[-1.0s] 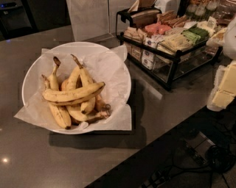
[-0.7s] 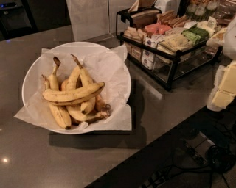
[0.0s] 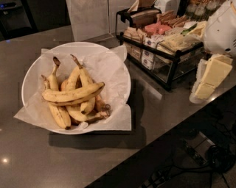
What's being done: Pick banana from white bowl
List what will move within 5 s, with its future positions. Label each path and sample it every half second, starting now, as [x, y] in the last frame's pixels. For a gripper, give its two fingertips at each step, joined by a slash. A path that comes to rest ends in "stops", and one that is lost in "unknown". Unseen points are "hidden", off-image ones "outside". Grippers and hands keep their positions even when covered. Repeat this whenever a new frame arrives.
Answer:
robot gripper: [195, 100]/[185, 39] [174, 95]/[156, 37] [152, 95]/[128, 38] [131, 102]/[102, 43] [119, 102]/[92, 51] [111, 98]/[89, 60] [103, 95]/[87, 70] [97, 91]/[90, 77] [102, 95]/[88, 72] [101, 96]/[88, 73] [100, 97]/[88, 74]

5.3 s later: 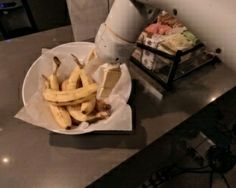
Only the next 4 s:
yellow banana: [72, 94] [72, 94] [72, 94] [70, 95] [69, 95] [72, 94] [82, 86] [94, 77] [106, 71]
robot gripper: [100, 98]/[87, 74] [97, 99]/[86, 80] [94, 100]/[85, 86] [90, 99]/[84, 86] [89, 99]/[83, 86] [91, 98]/[84, 83] [97, 94]/[90, 76] [106, 91]/[99, 67] [118, 90]/[110, 61]

